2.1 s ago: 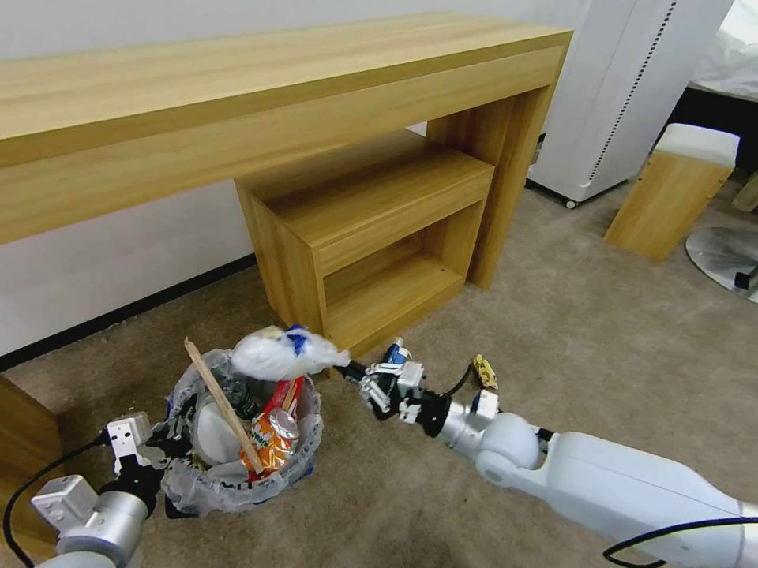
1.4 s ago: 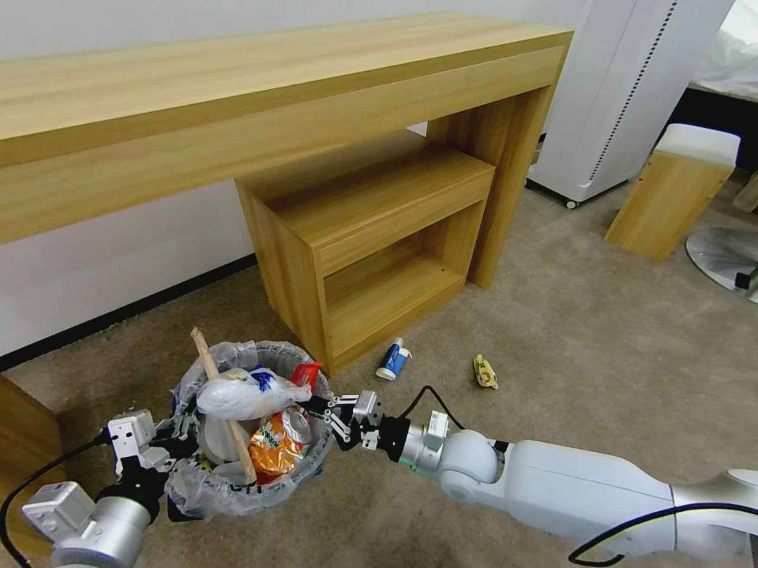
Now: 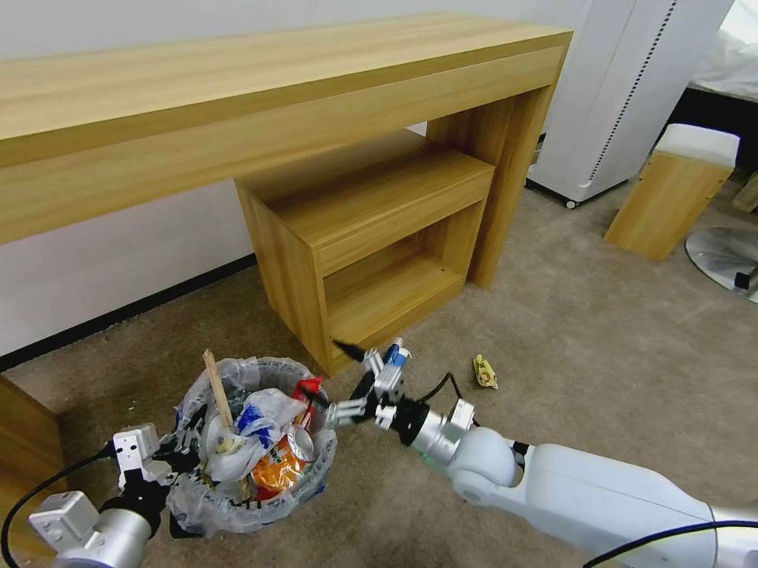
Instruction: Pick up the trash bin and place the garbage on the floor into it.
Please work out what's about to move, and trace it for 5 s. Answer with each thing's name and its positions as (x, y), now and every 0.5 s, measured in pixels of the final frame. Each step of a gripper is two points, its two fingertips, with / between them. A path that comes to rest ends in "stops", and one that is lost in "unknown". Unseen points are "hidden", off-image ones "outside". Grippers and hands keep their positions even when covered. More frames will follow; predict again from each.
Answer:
blue paper cup: (393, 360) (393, 360) (393, 360) (379, 360) (365, 360) (361, 362) (360, 369) (359, 380) (359, 389) stops
yellow wrapper: (484, 373) (484, 373) (484, 373) (470, 368) (456, 364) (451, 365) (452, 371) (454, 383) (456, 392) stops
robot's right gripper: (336, 342)/(301, 387) (442, 273)/(399, 289) (550, 291)/(503, 292) (552, 289)/(504, 291) (540, 288)/(494, 292) (534, 286)/(488, 291) (528, 289)/(483, 294) (517, 285)/(477, 291) (512, 287)/(468, 295) (501, 288)/(457, 299) (475, 292)/(433, 306)

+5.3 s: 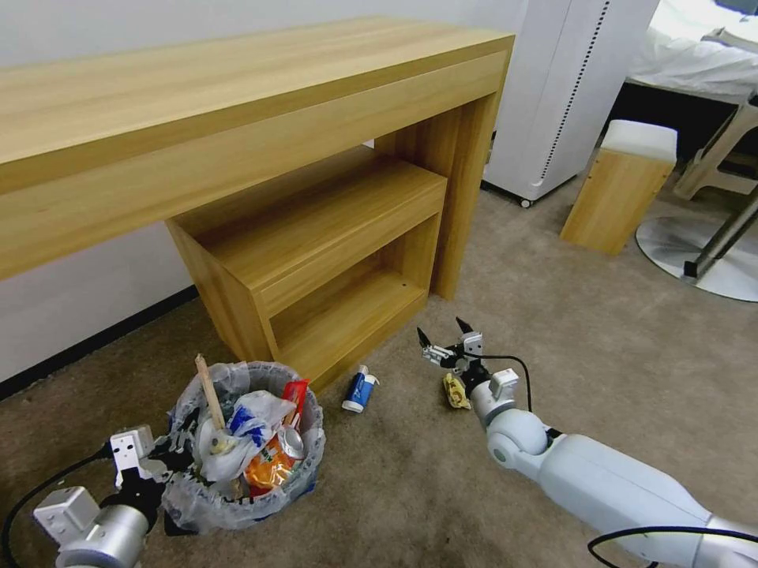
blue paper cup: (359, 389) (359, 389) (359, 389) (359, 389) (359, 389) (367, 389) (380, 365) (354, 321) (298, 317) (286, 343) (273, 370)
robot's right gripper: (458, 322)/(419, 331) (418, 355)/(381, 354) (399, 373)/(362, 372) (393, 381)/(357, 381) (375, 381)/(340, 384) (372, 385)/(355, 387) (374, 366)/(374, 366) (363, 295)/(363, 296) (284, 327)/(284, 327) (274, 379)/(274, 379) (264, 386)/(262, 388)

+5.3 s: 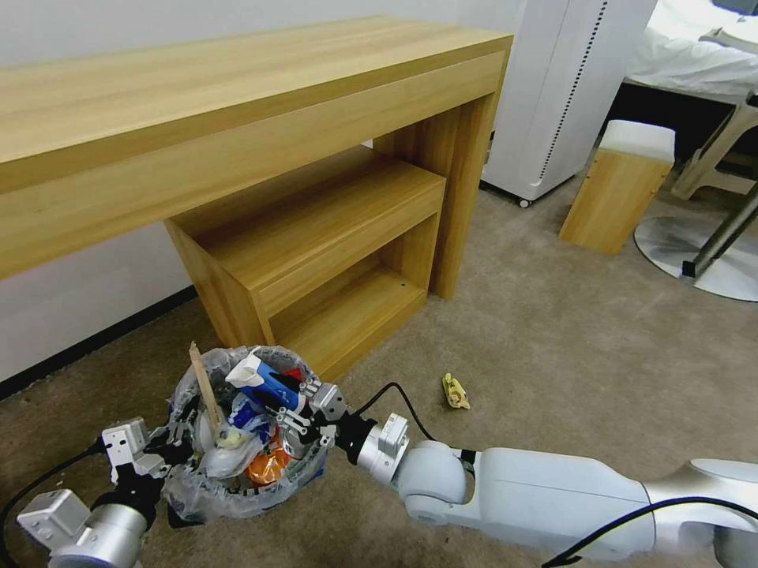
trash bin with liner: (244, 434) (246, 439) (248, 439) (259, 450) (271, 464) stops
white plastic bag: (243, 428) (244, 433) (244, 433) (256, 445) (265, 463) stops
blue paper cup: (265, 386) (268, 390) (269, 392) (283, 402) (301, 422) (308, 432) (306, 432) (302, 429) stops
yellow wrapper: (456, 392) (456, 392) hidden (456, 392) (456, 392) (449, 390) (406, 383) (396, 383) (393, 392) (395, 408) (395, 409)
robot's left gripper: (197, 401)/(199, 401) (196, 405)/(198, 405) (197, 406)/(199, 405) (211, 413)/(213, 413) (228, 420)/(231, 420) (236, 428)/(238, 428) (234, 428)/(236, 428) (230, 427)/(232, 427) stops
robot's right gripper: (274, 377)/(259, 394) (302, 332)/(260, 365) (419, 259)/(371, 269) (532, 270)/(484, 268) (533, 278)/(486, 278) (533, 280)/(487, 282) (529, 284)/(482, 285) (520, 284)/(474, 287) (519, 283)/(472, 288) (514, 282)/(468, 289) (490, 338)/(448, 340)

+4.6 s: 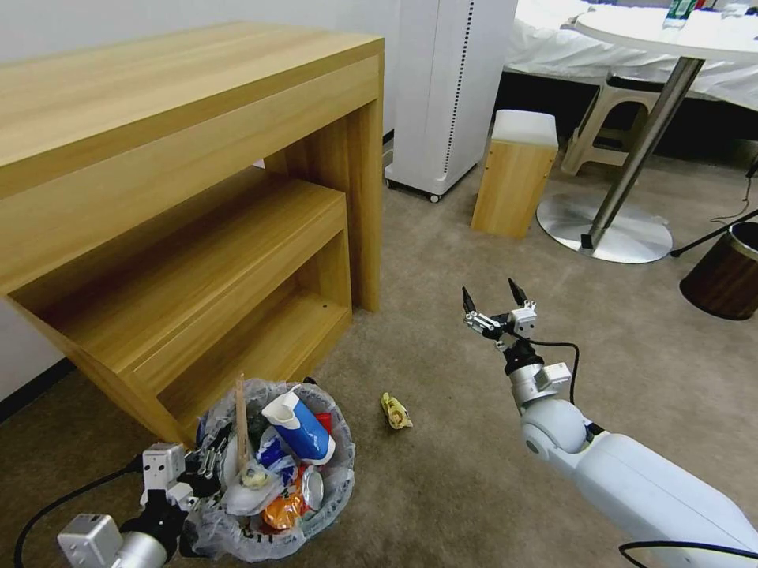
trash bin with liner: (270, 470) (272, 470) (273, 469) (272, 466) (271, 461) (274, 460) (276, 458) (270, 464) (267, 464) (266, 456) (265, 449)
white plastic bag: (265, 469) (268, 467) (268, 465) (267, 462) (267, 458) (269, 456) (271, 454) (264, 460) (262, 459) (261, 452) (260, 447)
blue paper cup: (300, 428) (300, 428) (300, 427) (298, 423) (296, 418) (299, 415) (302, 413) (295, 421) (293, 421) (292, 411) (289, 405)
yellow wrapper: (396, 411) (395, 409) (394, 408) (394, 408) (394, 408) (402, 405) (409, 402) (416, 355) (346, 278) (298, 349) (267, 403)
robot's left gripper: (228, 428)/(230, 428) (229, 427)/(231, 427) (232, 429)/(234, 429) (229, 426)/(231, 426) (227, 422)/(229, 422) (229, 420)/(231, 420) (231, 419)/(233, 419) (227, 426)/(229, 426) (224, 423)/(226, 423) (219, 415)/(222, 415) (221, 410)/(223, 410)
robot's right gripper: (511, 281)/(465, 290) (489, 351)/(447, 353) (456, 384)/(417, 392) (416, 398)/(380, 411) (420, 401)/(385, 415) (419, 401)/(394, 412) (413, 404)/(406, 407) (414, 368)/(414, 368) (342, 297)/(342, 297) (272, 372)/(272, 372) (277, 422)/(277, 423)

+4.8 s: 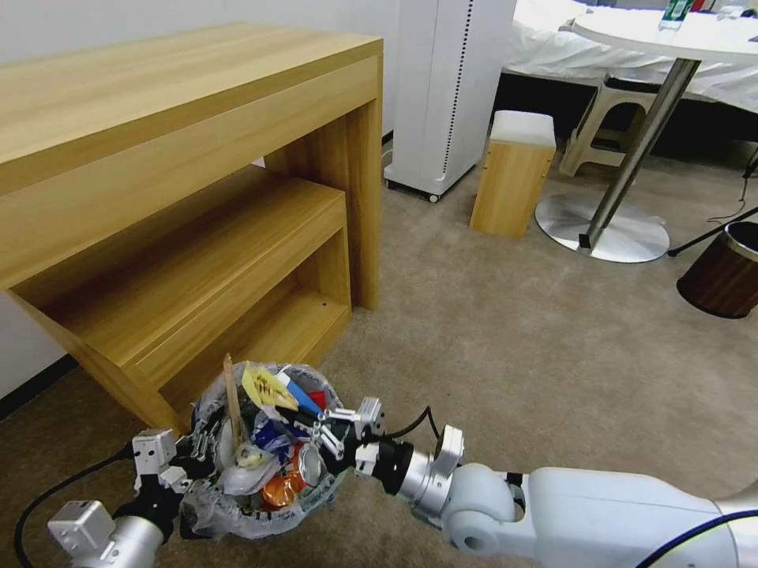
trash bin with liner: (265, 451) (265, 447) (263, 450) (259, 460) (258, 474) (251, 490) (245, 498) (239, 498) (231, 498) stops
white plastic bag: (261, 448) (258, 445) (257, 448) (251, 459) (250, 476) (245, 494) (235, 502) (226, 504) (217, 504) stops
blue paper cup: (291, 405) (285, 405) (282, 408) (274, 422) (275, 435) (268, 452) (258, 459) (251, 457) (250, 453) (246, 455) (240, 458)
yellow wrapper: (269, 392) (265, 419) (272, 432) (283, 484) (287, 502) (280, 518) (269, 525) (255, 525) (242, 523) (236, 522) (236, 522)
robot's left gripper: (221, 411)/(223, 411) (220, 409)/(222, 408) (217, 412)/(219, 411) (214, 422)/(216, 422) (215, 433)/(218, 433) (215, 459)/(217, 458) (206, 472)/(208, 472) (188, 474)/(212, 471) (160, 457)/(215, 451) (151, 449)/(210, 442) (143, 430)/(205, 421)
robot's right gripper: (281, 413)/(281, 413) (275, 436)/(275, 436) (288, 419)/(279, 431) (308, 380)/(275, 419) (332, 338)/(292, 373) (385, 290)/(344, 314) (409, 277)/(368, 297) (427, 267)/(385, 283) (435, 261)/(393, 274) (439, 261)/(397, 274) (481, 261)/(436, 267)

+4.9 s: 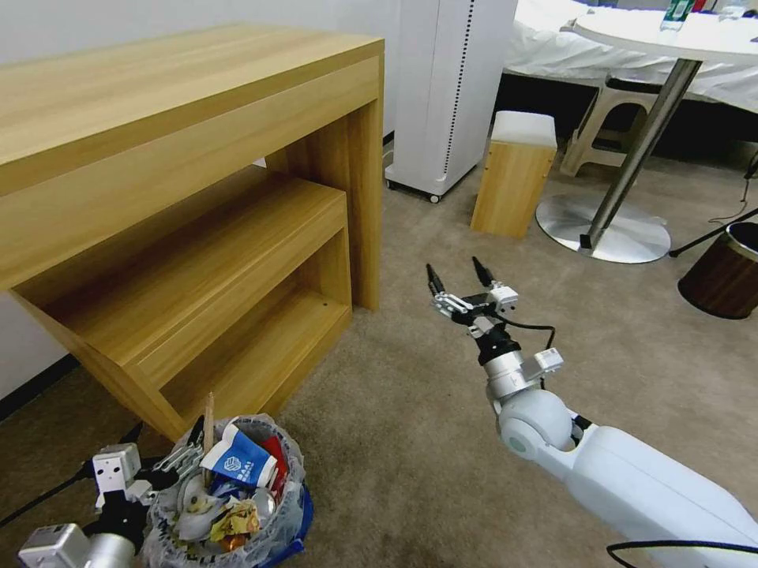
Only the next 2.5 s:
robot's left gripper: (144, 431)/(206, 423) (141, 421)/(206, 412) (155, 412)/(220, 406) (148, 402)/(216, 399) (139, 407)/(207, 401) (134, 415)/(202, 407)
robot's right gripper: (472, 260)/(427, 268) (546, 267)/(497, 265) (624, 276)/(566, 265) (577, 307)/(523, 301) (556, 301)/(504, 297) (558, 301)/(505, 297)

